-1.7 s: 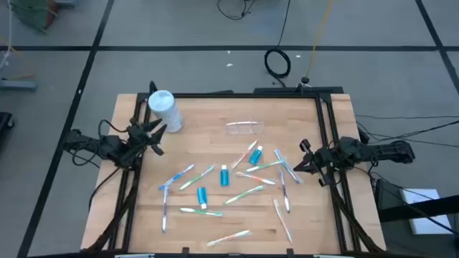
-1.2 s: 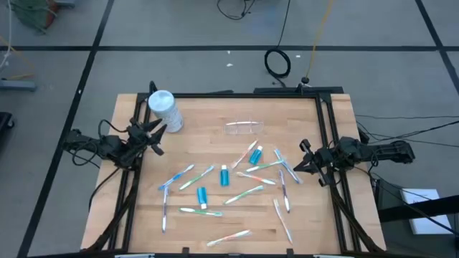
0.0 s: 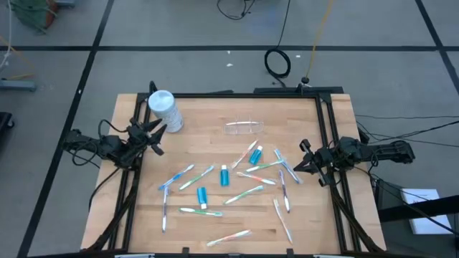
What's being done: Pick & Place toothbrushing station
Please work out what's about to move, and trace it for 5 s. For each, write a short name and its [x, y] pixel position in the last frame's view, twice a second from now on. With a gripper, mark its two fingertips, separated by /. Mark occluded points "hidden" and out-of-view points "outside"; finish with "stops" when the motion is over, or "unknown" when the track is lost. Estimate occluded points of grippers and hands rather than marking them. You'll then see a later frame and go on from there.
blue toothbrush: [176, 177] [176, 177] [176, 177] [176, 177] [176, 177] [176, 177] [176, 177] [176, 177] [192, 156] [212, 129] [229, 108]
robot's left gripper: [163, 120]/[167, 125] [163, 120]/[167, 125] [163, 120]/[167, 125] [166, 124]/[170, 129] [179, 134]/[182, 141] [185, 150]/[188, 157] [191, 164]/[193, 170] [188, 164]/[190, 170] [207, 155]/[207, 158] [225, 111]/[227, 113] [232, 101]/[233, 103]

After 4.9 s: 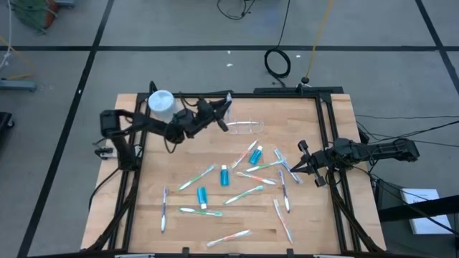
blue toothbrush: [228, 108] [232, 110] [235, 112] stops
robot's left gripper: [230, 100]/[232, 102] [232, 106]/[234, 109] [226, 103]/[230, 109] [212, 114]/[216, 121] [203, 152]/[205, 160] [202, 169]/[203, 177] stops
robot's right gripper: [291, 172]/[291, 172] [291, 172]/[291, 172] [291, 172]/[291, 172] [291, 172]/[291, 172] [291, 172]/[291, 172] [292, 171]/[292, 171] [297, 162]/[297, 162] [283, 141]/[283, 140] [266, 140]/[267, 138] [277, 155]/[281, 150] [280, 154]/[284, 150]

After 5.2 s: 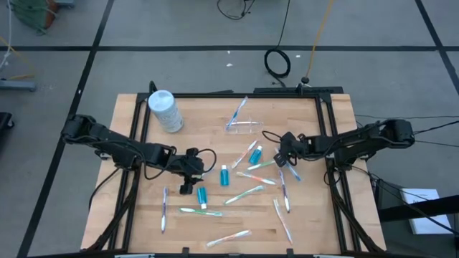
blue toothbrush: [288, 165] [283, 157] [273, 139] [262, 118] [256, 109] [258, 111] [259, 113] [257, 113] stops
green toothbrush: [265, 164] [261, 164] [258, 165] stops
robot's left gripper: [204, 172]/[203, 180] [204, 172]/[203, 180] [206, 172]/[206, 180] [209, 172]/[209, 180] [209, 172]/[209, 181] [209, 172]/[209, 181] [209, 172]/[209, 181] [209, 172]/[209, 181] [211, 172]/[210, 181] [217, 165]/[220, 170] [221, 165]/[225, 168]
robot's right gripper: [280, 152]/[282, 151] [276, 146]/[276, 146] [264, 131]/[264, 131] [267, 105]/[267, 105] [256, 99]/[256, 99] [253, 108]/[253, 108] [261, 104]/[262, 103] [260, 105]/[265, 103] [263, 109]/[269, 104] [264, 113]/[270, 107] [264, 113]/[270, 107]

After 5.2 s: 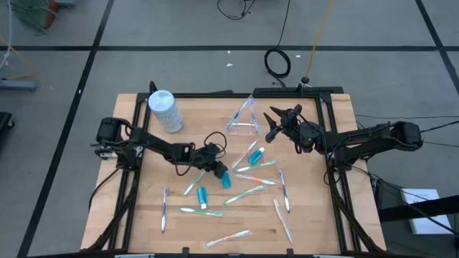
robot's left gripper: [223, 167]/[227, 170] [228, 164]/[227, 172] [229, 168]/[224, 174] [228, 170]/[222, 174] [228, 172]/[223, 177] [230, 156]/[228, 158] [241, 123]/[238, 123] [242, 109]/[239, 109] [241, 116]/[237, 116] [246, 117]/[239, 119] [249, 111]/[246, 117]

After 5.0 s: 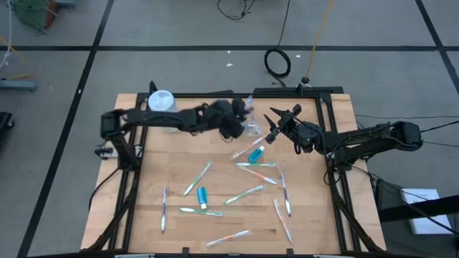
robot's left gripper: [249, 111]/[246, 117] [218, 93]/[219, 100] [208, 111]/[209, 115] [234, 127]/[234, 131] [240, 128]/[240, 129] [238, 125]/[238, 125] [239, 124]/[239, 125] [239, 127]/[239, 127] [244, 125]/[244, 126] [245, 118]/[246, 122] [246, 120]/[247, 125]
robot's right gripper: [264, 114]/[269, 108] [260, 119]/[264, 113] [246, 127]/[250, 120] [255, 123]/[260, 118] [258, 124]/[263, 119] stops

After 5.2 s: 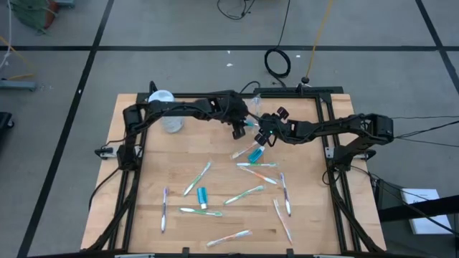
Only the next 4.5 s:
blue toothbrush: [257, 113] [258, 113] [258, 113] [258, 113] [257, 112] [255, 113] [253, 115] [250, 118] [247, 120] [244, 123]
clear plastic toothbrush holder: [249, 127] [248, 127] [248, 127] [248, 127] [247, 126] [244, 126] [243, 128] [240, 129] [237, 131] [234, 132]
robot's left gripper: [245, 119]/[246, 124] [239, 120]/[241, 125] [240, 119]/[241, 124] [242, 118]/[243, 122] [240, 115]/[241, 118] [238, 114]/[237, 118] [235, 118]/[234, 122] [229, 123]/[228, 126] stops

